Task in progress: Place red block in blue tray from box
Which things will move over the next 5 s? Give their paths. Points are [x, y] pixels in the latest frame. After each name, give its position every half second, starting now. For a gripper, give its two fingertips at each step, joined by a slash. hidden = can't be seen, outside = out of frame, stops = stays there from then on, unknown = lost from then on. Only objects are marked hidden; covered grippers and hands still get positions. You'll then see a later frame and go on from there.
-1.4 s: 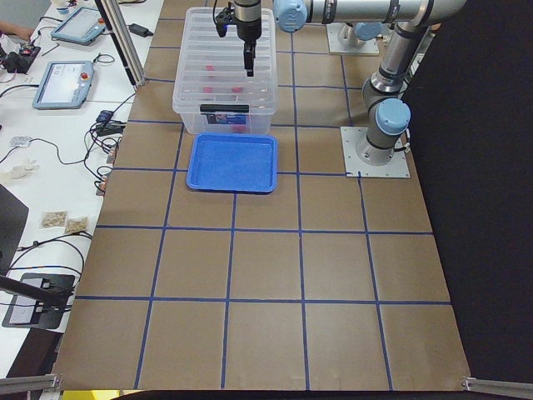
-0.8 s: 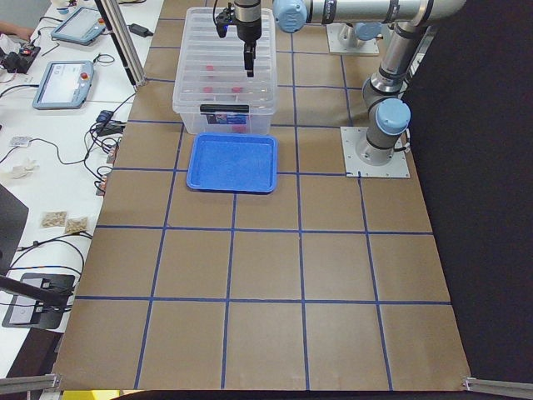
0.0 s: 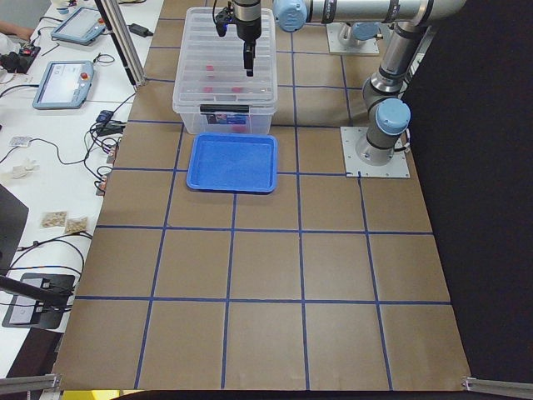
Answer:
translucent ribbed box lid: [227, 56] [227, 54] [227, 51] [227, 49] [228, 38] [228, 28] [229, 22] [230, 16] stops
black robot gripper: [250, 76]/[249, 68] [250, 75]/[250, 67] [251, 75]/[250, 66] [251, 74]/[251, 66] [251, 75]/[250, 67] [249, 77]/[248, 69] [244, 83]/[242, 76] [239, 89]/[237, 82] [237, 96]/[235, 90] [237, 105]/[234, 99] [237, 109]/[235, 102]

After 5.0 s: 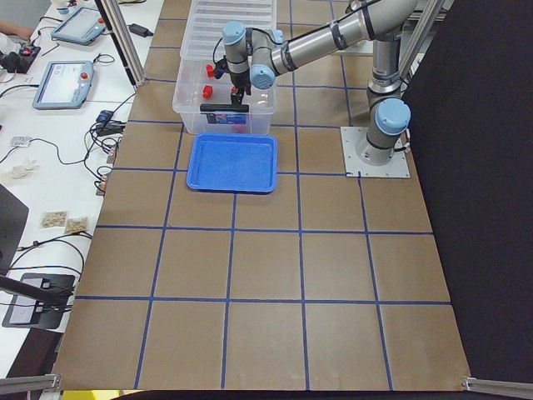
red block: hidden hidden hidden hidden hidden hidden hidden [223, 80] [225, 100] [227, 126] [229, 152]
black robot gripper: [237, 109]/[235, 102] [240, 110]/[237, 104] [242, 111]/[239, 105] [244, 112]/[241, 106] [244, 112]/[241, 106] [241, 108]/[240, 104] [235, 99]/[233, 94] [228, 89]/[226, 84] [228, 106]/[226, 101] [230, 132]/[228, 127] [232, 157]/[230, 152]

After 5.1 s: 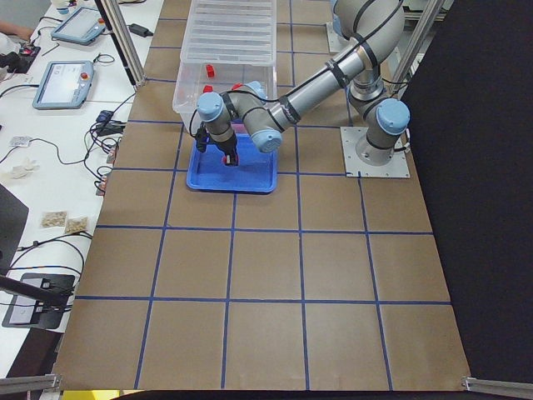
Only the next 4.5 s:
translucent ribbed box lid: [230, 18] [229, 26] [227, 35] [226, 48] [226, 57] stops
red block: [230, 160] [232, 165] [233, 169] stops
black robot gripper: [232, 165]/[231, 160] [233, 170]/[232, 164] [234, 174]/[232, 168] [231, 177]/[230, 169] [227, 172]/[226, 164] [226, 149]/[224, 142] [233, 113]/[231, 105] [239, 78]/[238, 70] [245, 75]/[244, 66] [251, 71]/[250, 63]

